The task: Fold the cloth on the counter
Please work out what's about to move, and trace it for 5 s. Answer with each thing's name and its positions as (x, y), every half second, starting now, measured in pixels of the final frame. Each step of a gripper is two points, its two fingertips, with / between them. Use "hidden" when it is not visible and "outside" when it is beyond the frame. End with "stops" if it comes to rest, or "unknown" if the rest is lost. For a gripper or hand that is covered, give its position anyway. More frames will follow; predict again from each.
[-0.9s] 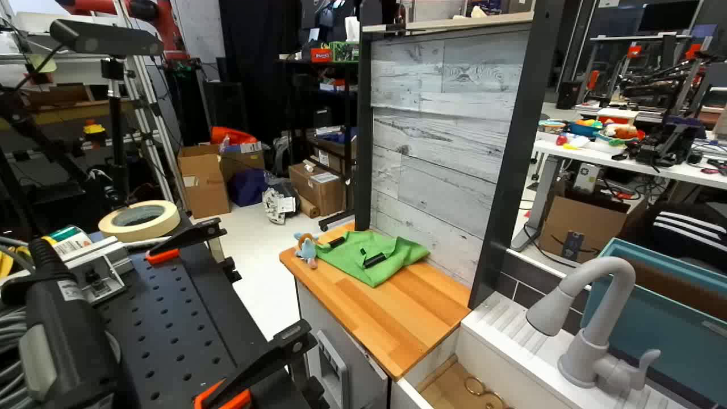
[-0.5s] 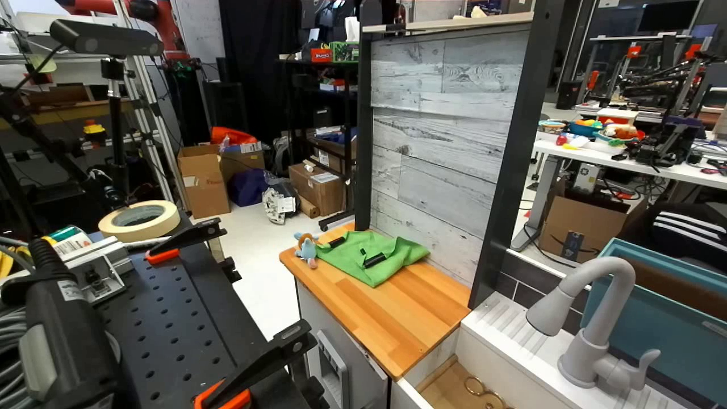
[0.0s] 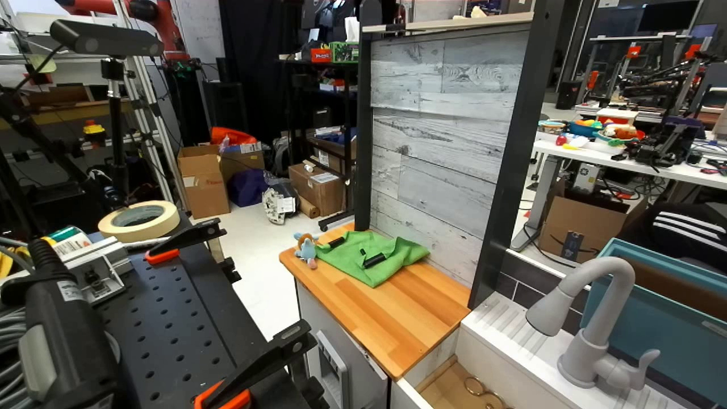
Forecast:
robot gripper: outside (321, 82)/(353, 91) (339, 167)/(363, 176) (342, 202)/(364, 214) (338, 218)/(360, 232) (334, 224)/(357, 239) (330, 229)/(354, 246) (326, 234)/(350, 252) (326, 232)/(352, 247) (327, 233)/(351, 245) (330, 239)/(344, 248)

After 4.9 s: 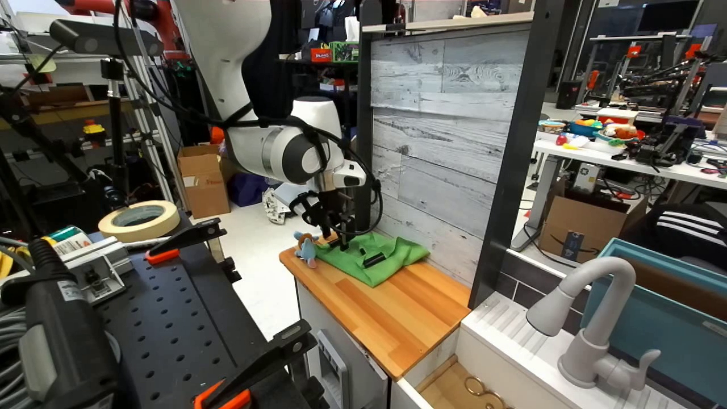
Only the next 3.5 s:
green cloth: (371, 256) (364, 250) (366, 250) (372, 251) (380, 253) (399, 265) (413, 281) (421, 289)
robot gripper: (329, 240)/(344, 249) (332, 238)/(339, 241) (341, 236)/(347, 238) (352, 234)/(358, 237) (367, 234)/(373, 237) (401, 257)/(407, 259) (419, 293)/(424, 295) (425, 311)/(431, 314)

